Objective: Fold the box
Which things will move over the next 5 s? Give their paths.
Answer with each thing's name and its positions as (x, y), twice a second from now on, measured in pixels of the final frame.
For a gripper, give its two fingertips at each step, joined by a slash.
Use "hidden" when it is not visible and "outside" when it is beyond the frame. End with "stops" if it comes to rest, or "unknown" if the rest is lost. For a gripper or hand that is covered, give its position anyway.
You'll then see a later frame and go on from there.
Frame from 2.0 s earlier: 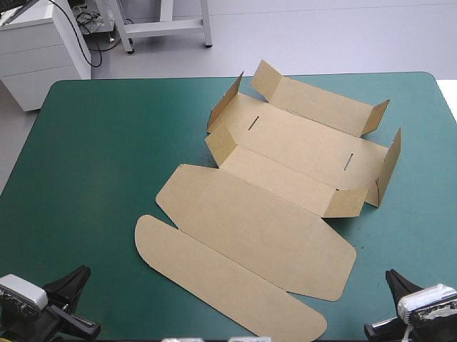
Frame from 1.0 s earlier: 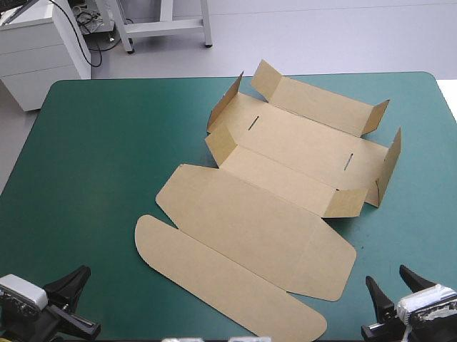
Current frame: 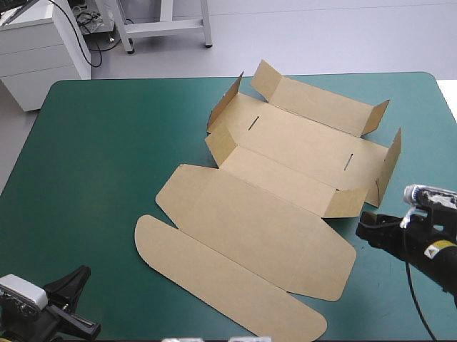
brown cardboard box: (274, 199) (274, 199) (274, 199) (275, 199) (287, 209) (301, 199) (285, 209) (251, 236) stops
right gripper: (364, 221)/(373, 213) (354, 218)/(361, 200) (345, 204)/(354, 190) (336, 199)/(339, 194) (344, 187)/(346, 183) (346, 155)/(348, 152) (309, 150)/(310, 146) (251, 165)/(251, 161) (252, 156)/(252, 146) (250, 131)/(252, 118) (276, 92)/(278, 80)

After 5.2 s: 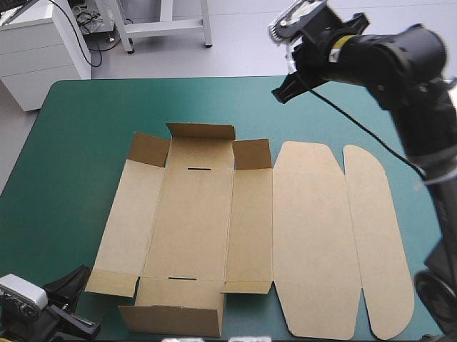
brown cardboard box: (251, 234) (251, 234) (251, 234) (251, 234) (251, 234) (251, 234) (251, 234) (251, 234) (252, 234) (256, 234) (262, 236)
left gripper: (84, 266)/(89, 269) (84, 266)/(89, 269) (84, 266)/(89, 269) (84, 266)/(89, 269) (75, 262)/(99, 273) (74, 250)/(110, 263) (87, 217)/(111, 220) (99, 216)/(110, 223) (125, 216)/(122, 223) (147, 220)/(140, 224) (155, 229)/(151, 232)
right gripper: (298, 71)/(301, 61) (360, 132)/(366, 127) (368, 232)/(373, 228) (366, 261)/(372, 257) (367, 265)/(373, 261) stops

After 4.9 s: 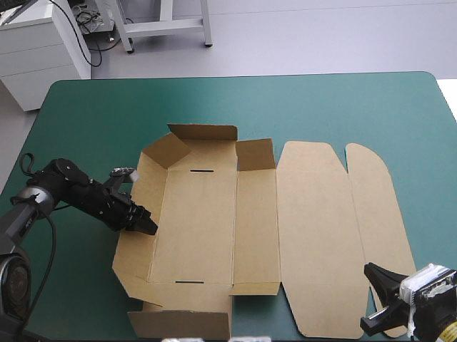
brown cardboard box: (261, 235) (264, 236) (256, 229) (269, 241) (244, 233) (219, 225) (208, 223) (207, 224) stops
left gripper: (156, 229)/(152, 232) (153, 228)/(149, 231) (151, 198)/(147, 200) (192, 171)/(189, 168) (198, 156)/(197, 153) (205, 141)/(205, 138) (207, 142)/(207, 139) (207, 145)/(207, 142) (210, 141)/(210, 138) (207, 141)/(207, 138) (203, 149)/(203, 146)
right gripper: (364, 266)/(370, 262) (364, 266)/(370, 262) (364, 266)/(370, 262) (364, 266)/(370, 262) (364, 266)/(370, 262) (364, 266)/(370, 262) (366, 265)/(372, 261) (370, 255)/(380, 251) (374, 236)/(395, 231) (366, 200)/(403, 193) (343, 153)/(383, 147)

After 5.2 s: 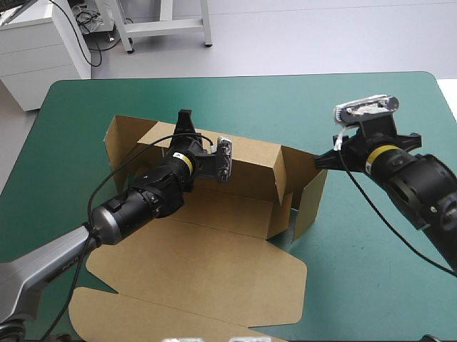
brown cardboard box: (205, 228) (202, 228) (199, 229) (196, 229) (193, 230) (195, 231) (211, 234) (225, 237) (231, 238) (234, 238) (236, 234)
left gripper: (202, 152)/(202, 149) (201, 153)/(201, 150) (200, 154)/(200, 151) (200, 155)/(200, 151) (200, 155)/(200, 151) (200, 154)/(200, 150) (198, 150)/(198, 147) (199, 149)/(199, 145) (206, 156)/(205, 148) (211, 168)/(208, 148) (211, 180)/(206, 147)
right gripper: (335, 138)/(374, 133) (318, 149)/(351, 141) (301, 160)/(327, 148) (286, 172)/(307, 159) (270, 186)/(289, 173) (258, 195)/(276, 182) (254, 184)/(275, 174) (252, 175)/(275, 167) (260, 171)/(276, 165) (268, 167)/(274, 164) (270, 160)/(275, 158)

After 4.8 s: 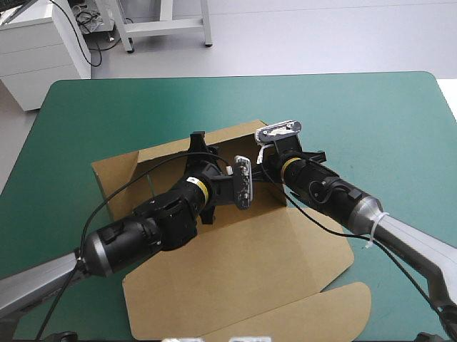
brown cardboard box: (230, 235) (246, 231) (266, 228) (282, 224) (282, 217) stops
left gripper: (216, 180)/(211, 148) (202, 179)/(197, 144) (165, 148)/(140, 123) (124, 153)/(108, 142) (110, 203)/(103, 199) (105, 235)/(100, 232) (103, 243)/(97, 240) stops
right gripper: (265, 165)/(271, 162) (278, 153)/(284, 151) (294, 144)/(300, 141) (318, 143)/(324, 141) (319, 142)/(324, 141) (318, 143)/(324, 141) (316, 138)/(330, 136) (319, 118)/(338, 115) (318, 119)/(337, 115) (312, 137)/(330, 134) (315, 139)/(325, 137)

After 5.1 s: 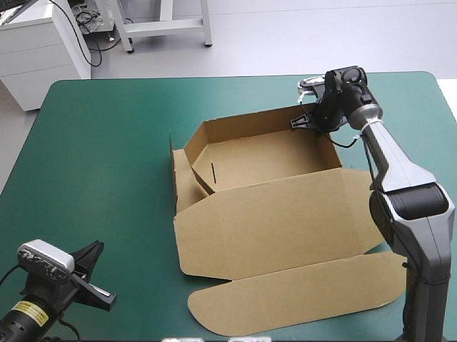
brown cardboard box: (285, 217) (302, 181) (304, 179) (306, 177) (306, 177) (306, 177) (306, 177) (307, 177) (307, 177) (305, 180) (303, 182)
left gripper: (104, 244)/(98, 241) (100, 239)/(94, 235) (111, 238)/(95, 230) (122, 238)/(95, 224) (135, 187)/(104, 177) (124, 157)/(101, 151) (148, 152)/(132, 146) (179, 152)/(169, 145) (206, 151)/(203, 144) (203, 145)/(201, 139) (201, 141)/(200, 136)
right gripper: (318, 136)/(324, 135) (359, 91)/(366, 89) (363, 88)/(370, 87) (366, 87)/(373, 86) (367, 87)/(373, 86) (366, 88)/(373, 86) (366, 88)/(373, 86) (366, 88)/(373, 86) (366, 88)/(372, 86) (360, 90)/(366, 89) (356, 92)/(362, 90)

